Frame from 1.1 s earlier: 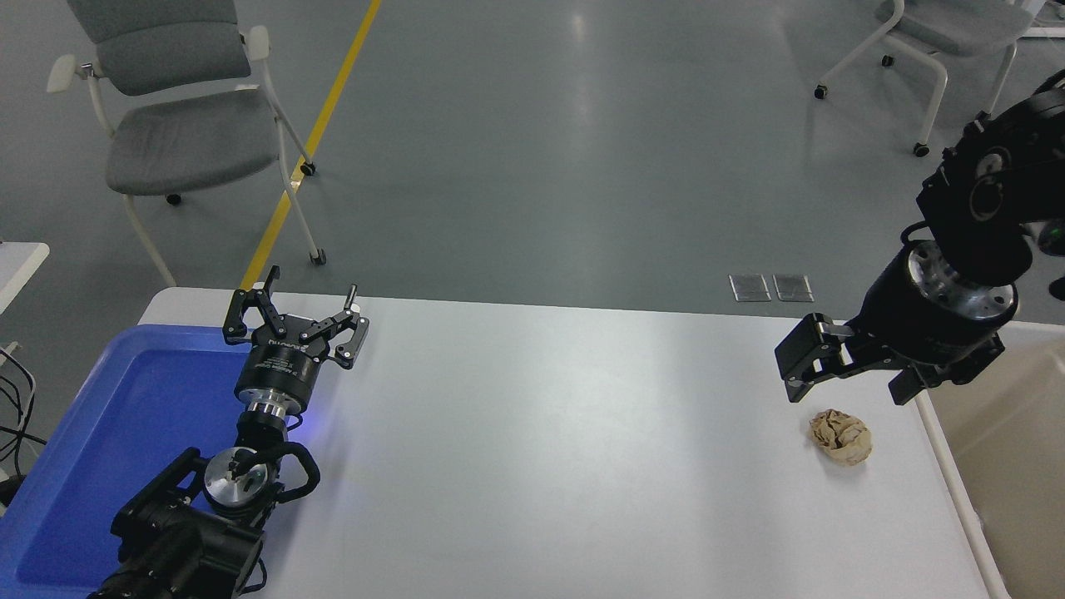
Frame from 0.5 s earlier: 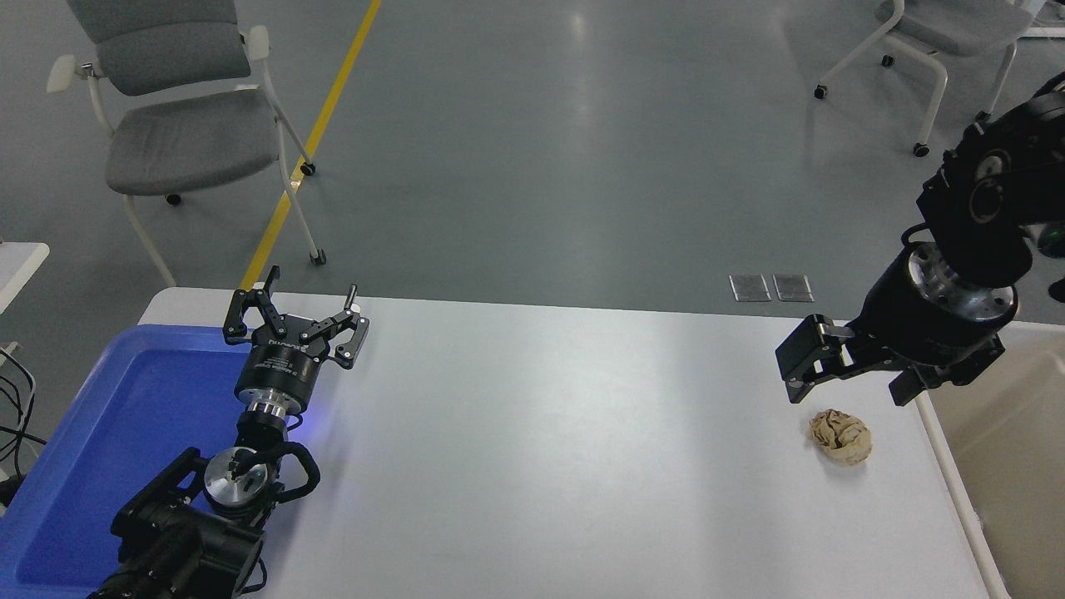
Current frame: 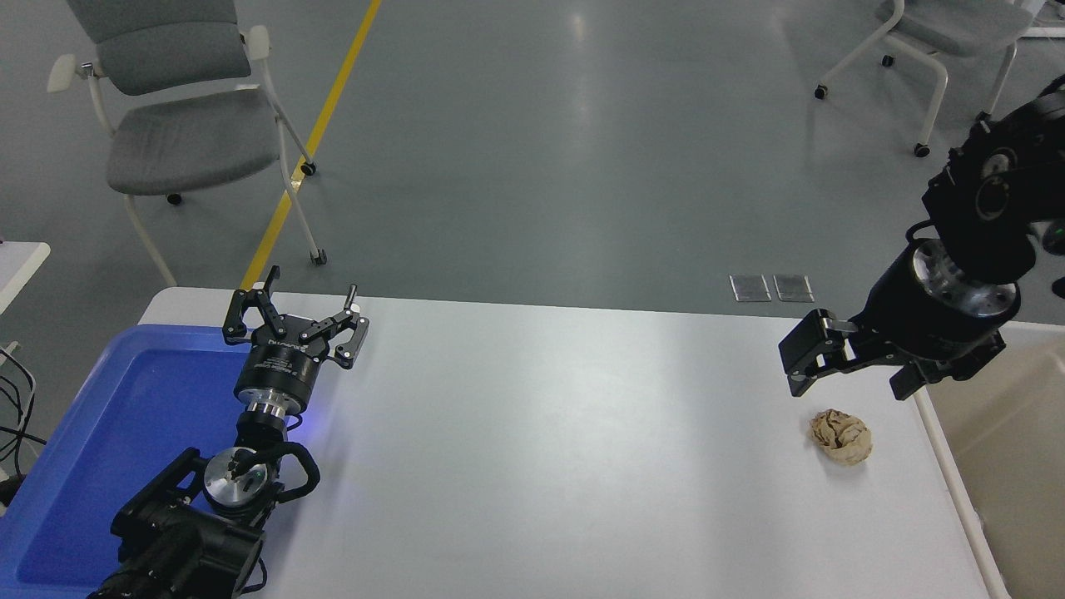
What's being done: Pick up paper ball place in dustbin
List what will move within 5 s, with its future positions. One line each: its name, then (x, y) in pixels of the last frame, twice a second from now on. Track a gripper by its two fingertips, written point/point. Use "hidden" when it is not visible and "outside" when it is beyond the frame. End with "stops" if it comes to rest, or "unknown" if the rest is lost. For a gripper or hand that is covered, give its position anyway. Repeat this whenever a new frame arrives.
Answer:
crumpled brown paper ball: (840, 438) (840, 438) (840, 438) (840, 438) (840, 438) (838, 438) (857, 423) (891, 396) (972, 283) (1034, 219) hidden
robot's right gripper: (794, 386)/(888, 389) (828, 366)/(916, 367) (811, 362)/(883, 358) (818, 392)/(883, 387) (815, 408)/(879, 403) (805, 421)/(867, 419) (831, 427)/(851, 426) (890, 385)/(890, 385) (964, 267)/(964, 267) (1047, 204)/(1047, 204) outside

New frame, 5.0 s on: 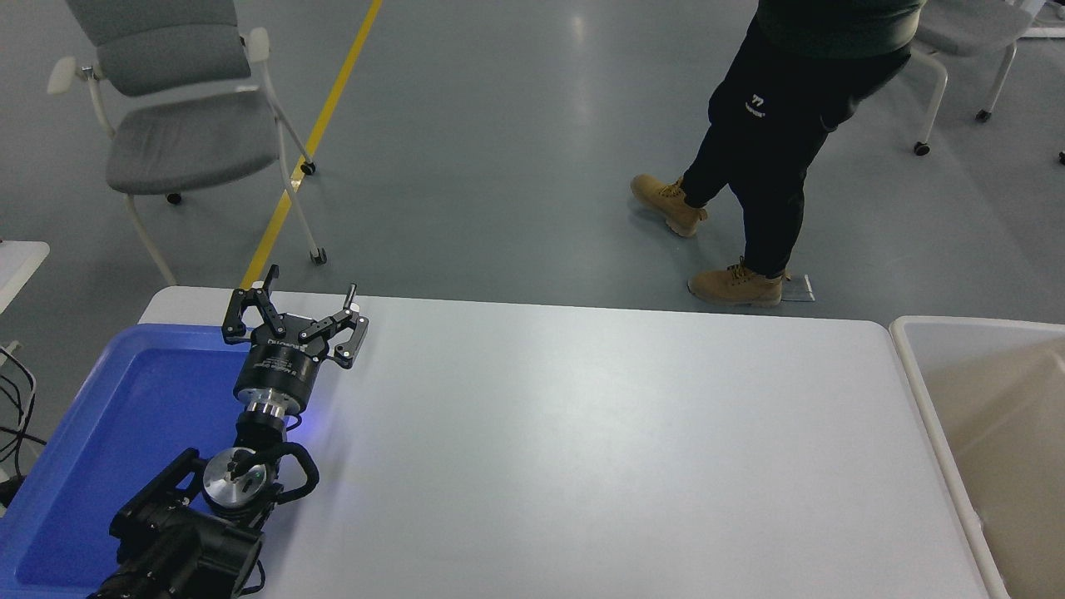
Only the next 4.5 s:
crumpled brown paper ball: hidden hidden hidden hidden (1060, 461) (1035, 458) hidden hidden hidden hidden
robot's right gripper: outside outside outside outside outside outside outside/(1063, 469) outside/(1046, 356) (930, 195)/(886, 255) (770, 186)/(720, 238)

